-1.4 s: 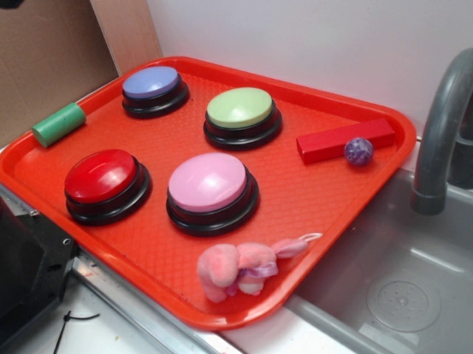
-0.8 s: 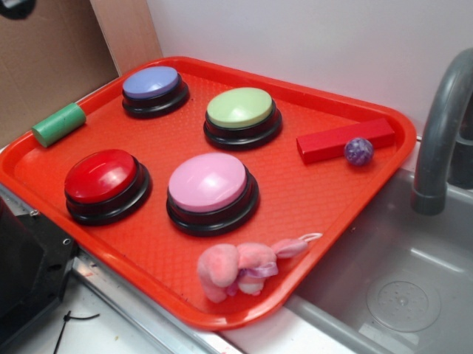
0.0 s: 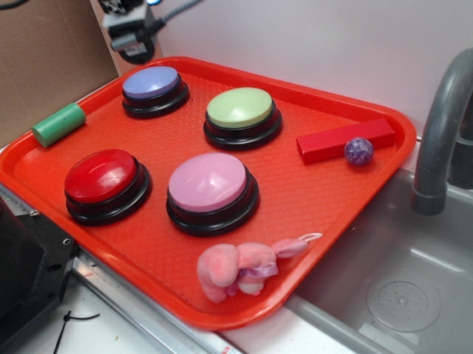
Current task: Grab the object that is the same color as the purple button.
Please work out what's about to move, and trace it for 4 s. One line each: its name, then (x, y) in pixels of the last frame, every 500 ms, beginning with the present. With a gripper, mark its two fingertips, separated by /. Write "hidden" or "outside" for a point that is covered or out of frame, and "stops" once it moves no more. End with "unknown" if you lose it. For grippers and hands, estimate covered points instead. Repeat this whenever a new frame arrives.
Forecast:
purple marbled ball: (358, 151) (358, 151) (358, 151) (360, 150) (362, 147) (358, 140) (327, 116) (296, 91) (278, 76)
red rectangular block: (345, 140) (345, 140) (345, 140) (342, 140) (336, 139) (330, 138) (324, 136) (319, 134) (316, 133)
robot's right gripper: (171, 11)/(164, 55) (276, 44)/(239, 94) (339, 83)/(295, 125) (369, 120)/(321, 155) (393, 146)/(341, 179) (393, 151)/(348, 182) (388, 156)/(359, 177) (348, 139)/(327, 159) (228, 55)/(226, 72)

